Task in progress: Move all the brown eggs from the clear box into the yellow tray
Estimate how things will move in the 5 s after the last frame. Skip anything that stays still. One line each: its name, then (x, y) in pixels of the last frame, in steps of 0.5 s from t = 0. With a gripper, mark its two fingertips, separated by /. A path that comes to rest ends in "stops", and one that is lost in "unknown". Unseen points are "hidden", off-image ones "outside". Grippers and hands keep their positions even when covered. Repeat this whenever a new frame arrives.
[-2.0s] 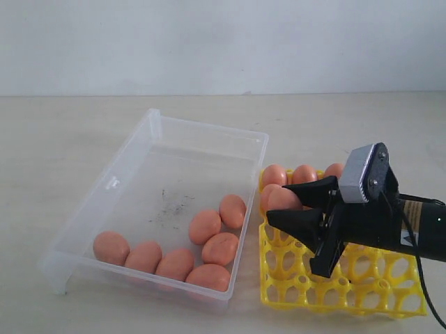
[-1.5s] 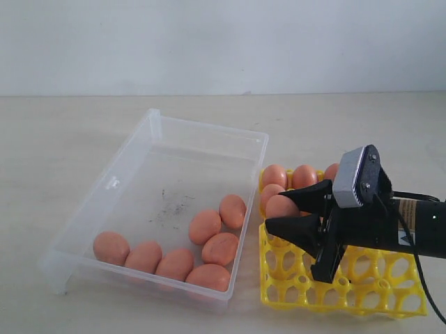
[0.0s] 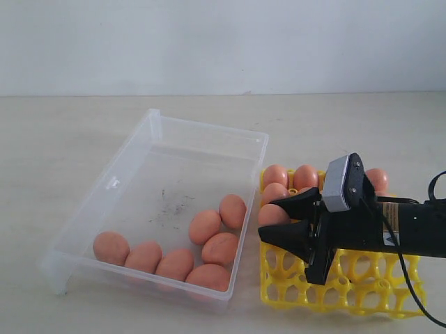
brown egg: (233, 211) (233, 211) (233, 211) (233, 211) (233, 211) (233, 211) (233, 211) (232, 212) (231, 215) (230, 219) (232, 179)
brown egg: (205, 226) (205, 226) (205, 226) (205, 226) (205, 226) (205, 226) (205, 226) (203, 228) (198, 231) (192, 235) (190, 237)
robot's right gripper: (260, 230)/(267, 209) (259, 230)/(269, 205) (244, 150)/(246, 145) (157, 106)/(159, 106) (213, 58)/(219, 55) (287, 124)/(287, 123) (212, 153)/(224, 148) (201, 207)/(231, 196) (207, 207)/(237, 195) (206, 226)/(232, 209) (192, 199)/(211, 184)

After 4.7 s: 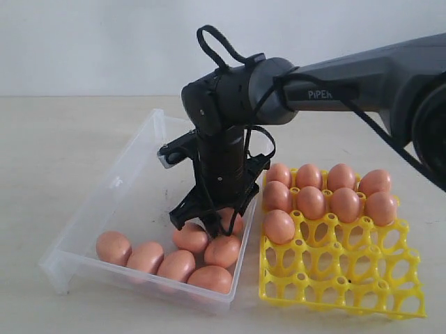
brown egg: (278, 226) (278, 226) (278, 226) (278, 226) (278, 226) (278, 226) (275, 224) (271, 223) (268, 221) stops
brown egg: (229, 220) (233, 152) (272, 132) (327, 181) (324, 210) (319, 216) (315, 214) (310, 213) (307, 221) (307, 226) (307, 226)
yellow egg tray: (338, 240) (338, 240) (338, 240) (338, 240) (338, 240) (338, 240) (334, 240) (330, 241) (326, 241) stops
robot's right gripper: (208, 231)/(232, 214) (167, 146)/(188, 133) (270, 133)/(297, 124) (319, 184)/(347, 175) (299, 214)/(324, 203) (297, 214)/(322, 204) (283, 202)/(307, 193) (286, 210)/(310, 201) (281, 214)/(315, 202) (276, 180)/(313, 168) (213, 145)/(250, 123)

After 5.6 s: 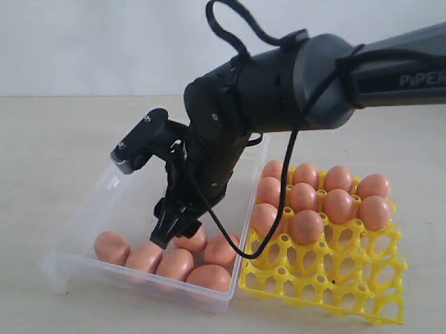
brown egg: (266, 221) (266, 221) (266, 221) (266, 221) (266, 221) (266, 221) (266, 221) (268, 222) (272, 224) (275, 226) (278, 228)
brown egg: (190, 236) (192, 235) (191, 237) hidden (255, 156) (337, 180) (351, 204) (347, 226) (352, 225) (355, 224) hidden
yellow egg tray: (325, 241) (325, 241) (325, 241) (325, 241) (325, 241) (325, 241) (325, 241) (327, 241) (332, 241) (336, 242) (339, 242)
robot's right gripper: (171, 228)/(192, 195) (170, 243)/(189, 209) (171, 243)/(184, 220) (137, 179)/(158, 160) (229, 156)/(255, 142) (321, 179)/(352, 170) (326, 196)/(356, 190) (320, 224)/(349, 217) (326, 222)/(355, 216) (336, 219)/(366, 213) (339, 213)/(369, 206)

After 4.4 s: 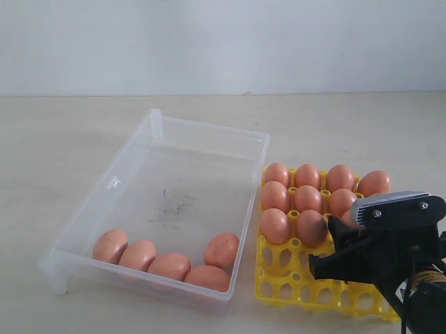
brown egg: (355, 224) hidden hidden hidden (355, 221) (355, 224) (355, 229) (355, 234) stops
brown egg: (110, 247) (110, 247) (110, 247) (110, 247) (110, 247) (110, 247) (110, 247) (110, 247) (110, 247) (110, 248) (127, 245)
robot's right gripper: (331, 220)/(361, 214) (339, 212)/(370, 206) (331, 205)/(361, 197) (332, 206)/(363, 201) (331, 211)/(361, 206) (331, 211)/(364, 207) (326, 174)/(361, 171) (210, 133)/(210, 133) (166, 168)/(166, 168) (135, 230)/(172, 218) (110, 263)/(153, 249)

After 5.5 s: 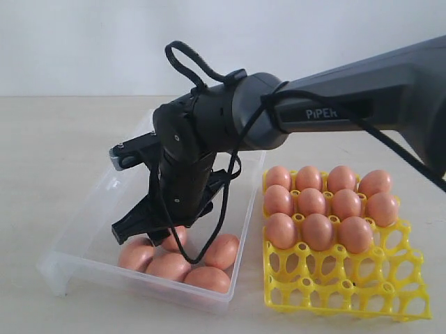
brown egg: (172, 236) (174, 233) (177, 230) (180, 226) (177, 198) (246, 195) (333, 201) (421, 207) (408, 227) (395, 222) hidden
robot's right gripper: (151, 238)/(177, 223) (158, 241)/(180, 223) (157, 236)/(179, 218) (159, 232)/(177, 215) (141, 182)/(163, 166) (200, 148)/(225, 135) (347, 157)/(379, 153) (392, 195)/(425, 192) (380, 218)/(411, 215) (371, 214)/(402, 213) (375, 210)/(407, 210)

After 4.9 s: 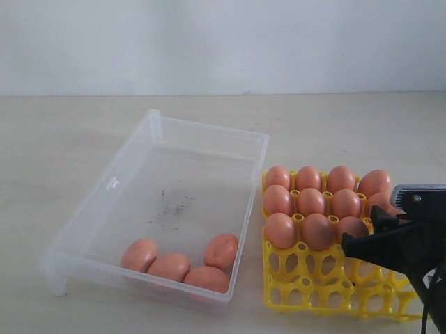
brown egg: (139, 257) (139, 257) (139, 257) (139, 257) (139, 257) (139, 257) hidden hidden (128, 253) (135, 261) (149, 262)
brown egg: (169, 269) (169, 269) (169, 269) (169, 269) (169, 269) (168, 269) (168, 269) (167, 269) hidden (171, 263) (185, 264)
brown egg: (207, 280) (207, 280) (207, 280) (207, 280) (207, 280) (207, 280) (204, 279) (202, 279) (190, 273) (203, 266) (218, 255)
brown egg: (222, 250) (222, 250) (222, 250) (222, 250) (222, 250) (222, 250) hidden hidden (226, 234) (229, 224) (229, 220)
robot's right gripper: (375, 210)/(406, 210) (372, 209)/(410, 209) (362, 178)/(401, 178) (187, 146)/(212, 130) (202, 181)/(210, 155) (239, 204)/(236, 178) (231, 235)/(225, 209) (217, 274)/(201, 249) (215, 267)/(200, 245) (221, 243)/(206, 223) (204, 202)/(213, 180)

